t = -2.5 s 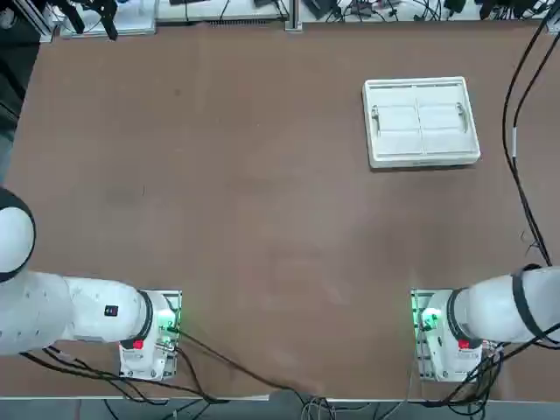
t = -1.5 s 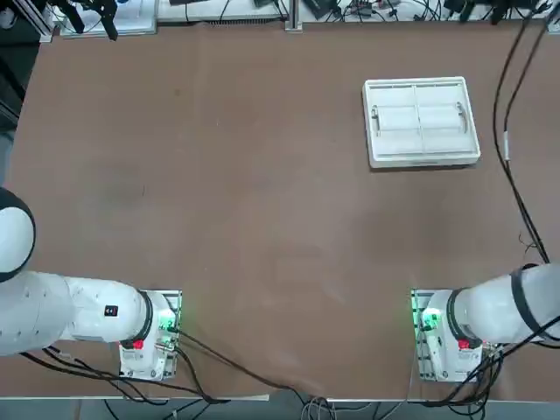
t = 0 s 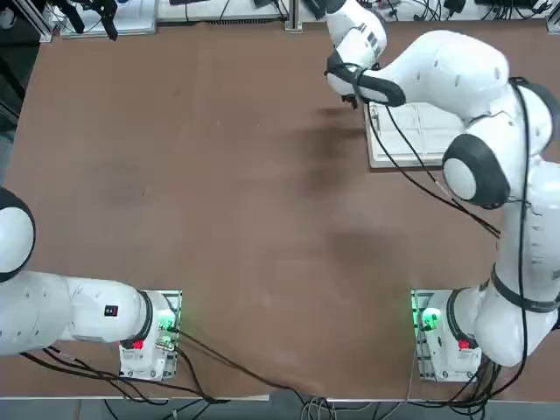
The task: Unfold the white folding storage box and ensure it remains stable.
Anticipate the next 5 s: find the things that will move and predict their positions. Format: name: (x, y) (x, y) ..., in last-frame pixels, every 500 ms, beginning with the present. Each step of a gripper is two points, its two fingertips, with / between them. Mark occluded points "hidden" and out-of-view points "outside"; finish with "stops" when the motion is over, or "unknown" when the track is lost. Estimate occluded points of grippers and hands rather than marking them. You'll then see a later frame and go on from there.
right gripper: (368, 90)/(355, 108) (371, 95)/(360, 115) (373, 100)/(366, 121) (374, 102)/(367, 123) (374, 104)/(368, 124) (374, 105)/(369, 125) (373, 107)/(370, 125) (373, 110)/(370, 125) (372, 114)/(371, 124) stops

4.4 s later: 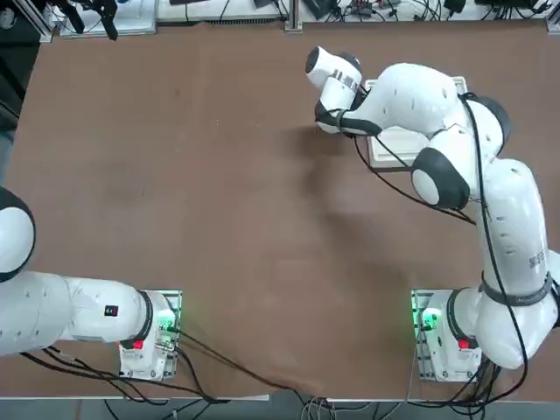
white folding storage box: (421, 123) (422, 122) (422, 121) (424, 119) (425, 117) (426, 115) (428, 113) (431, 110) (433, 108) (435, 106) (437, 105)
right gripper: (372, 116)/(371, 123) (373, 115)/(372, 122) (373, 113)/(373, 120) (376, 110)/(375, 116) (378, 106)/(377, 112) (380, 101)/(379, 107) (382, 97)/(381, 103) (385, 92)/(384, 98) (388, 87)/(387, 94) (391, 83)/(390, 90) (393, 80)/(392, 86)

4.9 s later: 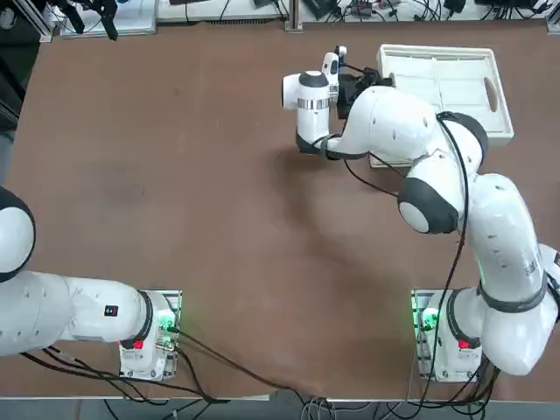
right gripper: (393, 81)/(392, 87) (392, 78)/(391, 83) (392, 75)/(390, 80) (391, 73)/(389, 78) (391, 73)/(389, 79) (391, 73)/(389, 91) (390, 71)/(388, 94) (390, 66)/(387, 90) (391, 57)/(385, 80) (393, 48)/(382, 70) (389, 42)/(395, 57)

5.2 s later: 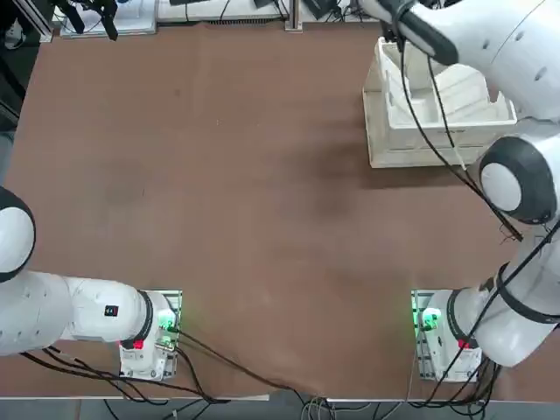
right gripper: (388, 39)/(402, 50) (423, 57)/(434, 51) (414, 69)/(421, 67) (404, 72)/(411, 74) (398, 81)/(404, 84) (392, 86)/(396, 91) (387, 85)/(391, 91) (386, 83)/(390, 89) (387, 82)/(390, 88) (403, 88)/(408, 92) (435, 100)/(441, 100)

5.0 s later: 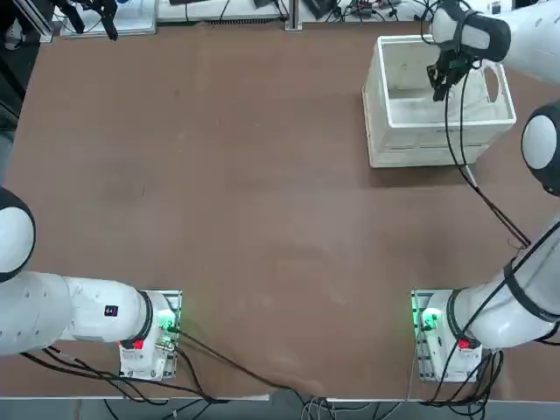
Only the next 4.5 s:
right gripper: (435, 100)/(441, 100) (457, 117)/(462, 115) (471, 119)/(476, 116) (481, 115)/(485, 111) (484, 107)/(488, 103) (479, 96)/(486, 91) (475, 85)/(485, 79) (467, 57)/(489, 50) (470, 31)/(501, 28) (478, 22)/(510, 20)

